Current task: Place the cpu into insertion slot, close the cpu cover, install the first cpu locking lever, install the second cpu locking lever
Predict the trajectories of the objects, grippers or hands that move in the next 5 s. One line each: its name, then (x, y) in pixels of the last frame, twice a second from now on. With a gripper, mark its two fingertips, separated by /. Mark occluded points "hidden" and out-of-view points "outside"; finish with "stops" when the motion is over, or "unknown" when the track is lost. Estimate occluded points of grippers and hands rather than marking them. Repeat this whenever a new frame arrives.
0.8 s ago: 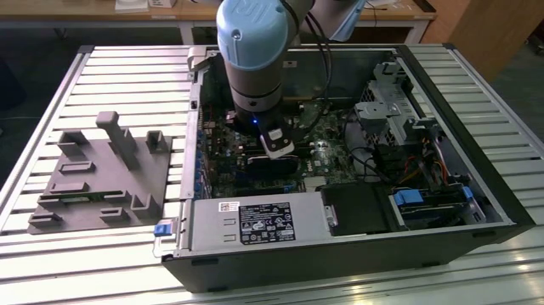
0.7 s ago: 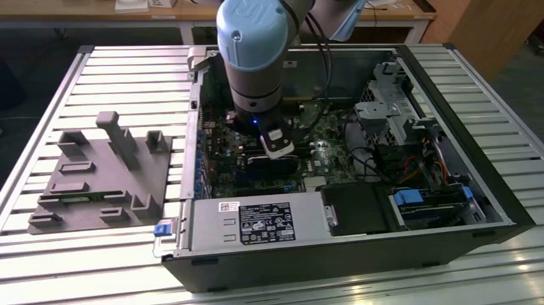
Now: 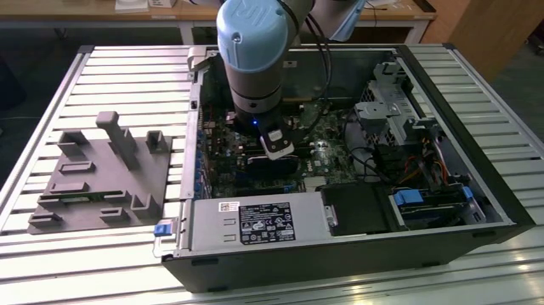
gripper: (262, 144)/(262, 144) (262, 142)/(262, 142) (262, 139)/(262, 139) (262, 135)/(262, 135) (263, 136)/(262, 136) (266, 138)/(266, 138) (272, 138)/(271, 138) (276, 138)/(275, 138) (278, 136)/(278, 136) (279, 133)/(279, 133) (280, 129)/(280, 129)

